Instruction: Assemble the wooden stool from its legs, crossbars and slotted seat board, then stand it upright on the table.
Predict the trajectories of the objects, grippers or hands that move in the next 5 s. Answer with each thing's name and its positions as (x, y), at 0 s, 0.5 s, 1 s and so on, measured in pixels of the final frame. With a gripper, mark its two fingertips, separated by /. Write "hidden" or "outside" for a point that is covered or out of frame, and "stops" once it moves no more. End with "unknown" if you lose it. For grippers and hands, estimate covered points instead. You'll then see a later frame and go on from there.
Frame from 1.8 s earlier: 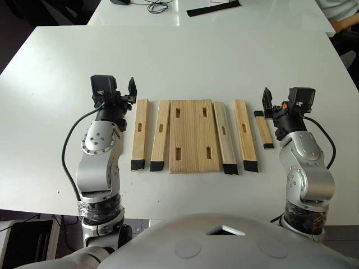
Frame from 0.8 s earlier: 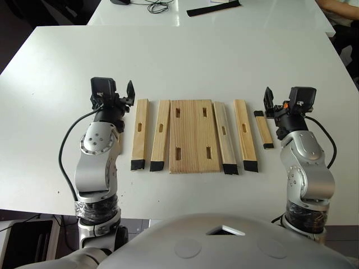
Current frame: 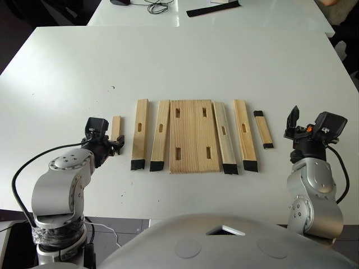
short wooden crossbar: (116, 136) (115, 136) (114, 136) (116, 136) (118, 117) (125, 21) (232, 65) (247, 80) (253, 91) (251, 98) (248, 103)
left gripper: (99, 135)/(123, 136) (96, 138)/(119, 139) (99, 139)/(120, 139) (105, 138)/(121, 139) (111, 121)/(122, 122) (113, 34)/(127, 37) (214, 75)/(223, 87) (225, 91)/(233, 105) (230, 101)/(237, 115) (229, 107)/(236, 121) (225, 111)/(232, 127)
right gripper: (296, 105)/(324, 113) (296, 105)/(324, 112) (294, 107)/(321, 113) (292, 106)/(319, 112) (293, 98)/(320, 104) (309, 74)/(337, 77) (262, 79)/(256, 66) (248, 96)/(240, 77) (237, 104)/(231, 85) (235, 106)/(232, 92) (236, 105)/(234, 94)

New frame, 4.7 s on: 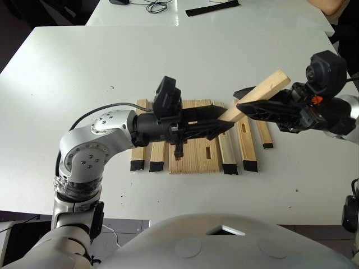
short wooden crossbar: (250, 101) (250, 107) (259, 119) (258, 116) (256, 121) (254, 123) (253, 124) (253, 127) (252, 126) (249, 124) (252, 124)
slotted wooden leg with black tip: (245, 134) (245, 134) (245, 134) (244, 135) (244, 137) (242, 139) (241, 141) (241, 143) (241, 142) stops
left gripper: (228, 109)/(234, 124) (217, 109)/(224, 124) (189, 98)/(201, 108) (190, 99)/(202, 108) (190, 99)/(202, 109) (190, 99)/(203, 109) (191, 99)/(203, 109) (191, 99)/(204, 109) stops
right gripper: (236, 105)/(233, 94) (238, 109)/(238, 98) (250, 125)/(252, 113) (248, 121)/(251, 110) (247, 127)/(249, 115) (245, 129)/(247, 117) (244, 130)/(246, 118) (244, 132)/(246, 121) (244, 131)/(245, 121) (239, 137)/(244, 126) (245, 139)/(252, 126)

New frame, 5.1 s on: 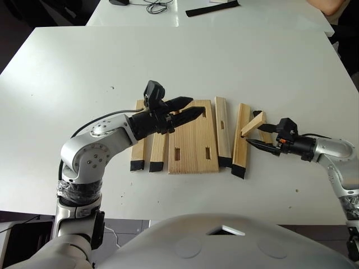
short wooden crossbar: (253, 124) (251, 124) (249, 124) (247, 124) (247, 125) (248, 125) (247, 125) (250, 126) (253, 127) (260, 124) (260, 124)
slotted wooden leg with black tip: (241, 140) (241, 140) (241, 140) (241, 140) (241, 140) (241, 140) (241, 140) (243, 140) (247, 140) (254, 137) (254, 137)
left gripper: (194, 99)/(205, 108) (194, 97)/(205, 106) (194, 95)/(206, 104) (194, 93)/(206, 102) (193, 94)/(205, 102) (192, 94)/(204, 102) (182, 90)/(195, 95) (183, 87)/(196, 93) (182, 95)/(195, 100) (177, 96)/(190, 100) (174, 94)/(187, 99)
right gripper: (246, 140)/(254, 126) (241, 115)/(250, 101) (237, 90)/(246, 77) (234, 69)/(244, 56) (238, 63)/(249, 52) (255, 55)/(260, 42) (225, 165)/(232, 152) (231, 164)/(236, 150) (244, 169)/(246, 155) (259, 155)/(268, 139) (259, 158)/(272, 144)

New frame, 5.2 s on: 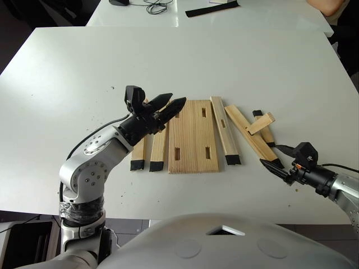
short wooden crossbar: (260, 124) (260, 124) (260, 124) (260, 124) (260, 124) (261, 123) (268, 116) (288, 69) (292, 46) (286, 43) (277, 56)
slotted wooden leg with black tip: (254, 137) (254, 137) (254, 137) (254, 137) (254, 137) (253, 136) (256, 129) (254, 89) (239, 73) (223, 75) (213, 89)
left gripper: (173, 94)/(186, 98) (173, 95)/(187, 99) (173, 95)/(187, 100) (174, 96)/(187, 100) (176, 96)/(189, 100) (177, 95)/(190, 100) (163, 91)/(176, 94) (172, 82)/(183, 88) (198, 82)/(208, 95) (219, 81)/(228, 99) (224, 81)/(234, 98)
right gripper: (260, 159)/(274, 146) (259, 159)/(273, 145) (257, 158)/(271, 145) (259, 163)/(273, 150) (254, 162)/(271, 148) (257, 155)/(270, 146) (260, 148)/(272, 140) (262, 118)/(275, 108) (262, 114)/(271, 100) (259, 122)/(264, 103) (252, 135)/(256, 113)

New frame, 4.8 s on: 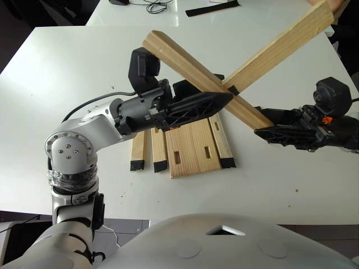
short wooden crossbar: (278, 50) (276, 65) (267, 66) (227, 47) (203, 96) (190, 122) (187, 127) (186, 130) (190, 131) (188, 134) (187, 135)
slotted wooden leg with black tip: (214, 86) (211, 94) (213, 95) (180, 67) (162, 99) (152, 123) (148, 128) (147, 129) (147, 128) (146, 131) (146, 132)
left gripper: (224, 76)/(233, 96) (224, 89)/(236, 102) (221, 89)/(233, 100) (191, 65)/(202, 76) (175, 98)/(179, 113) (165, 120)/(168, 136) (162, 124)/(164, 141) (161, 126)/(163, 144) (163, 126)/(164, 144) (161, 128)/(163, 146) (161, 129)/(162, 147)
right gripper: (254, 132)/(259, 110) (248, 140)/(252, 119) (248, 144)/(251, 120) (251, 158)/(256, 136) (253, 165)/(264, 146) (253, 166)/(266, 147) (253, 164)/(267, 146) (254, 162)/(268, 144) (253, 163)/(268, 146) (252, 164)/(267, 147) (250, 164)/(265, 147)

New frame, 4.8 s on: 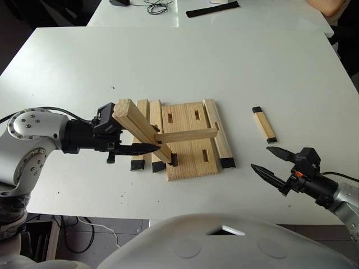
short wooden crossbar: (185, 136) (190, 134) (190, 134) (187, 137) (187, 143) (190, 135) (192, 121) (191, 118) stops
slotted wooden leg with black tip: (145, 133) (148, 130) (148, 131) (148, 134) (148, 140) (154, 134) (159, 119) (159, 116) stops
slotted wooden seat board: (187, 140) (187, 140) (187, 140) (186, 141) (185, 138) (188, 130) (189, 120) (189, 117) stops
slotted wooden leg with black tip: (140, 134) (140, 134) (140, 134) (140, 134) (140, 134) (140, 134) (140, 134) (140, 134) (140, 134) (140, 134) (132, 131)
left gripper: (159, 130)/(161, 147) (163, 128)/(165, 145) (164, 128)/(165, 146) (162, 131)/(163, 149) (162, 135)/(163, 153) (167, 129)/(168, 146) (169, 118)/(171, 133) (152, 123)/(159, 136) (130, 132)/(144, 143) (130, 144)/(145, 154) (119, 130)/(134, 139)
right gripper: (251, 164)/(266, 147) (248, 164)/(264, 147) (247, 164)/(263, 148) (247, 165)/(263, 148) (246, 165)/(262, 149) (246, 163)/(262, 146) (244, 162)/(259, 145) (246, 166)/(262, 150) (248, 170)/(267, 157) stops

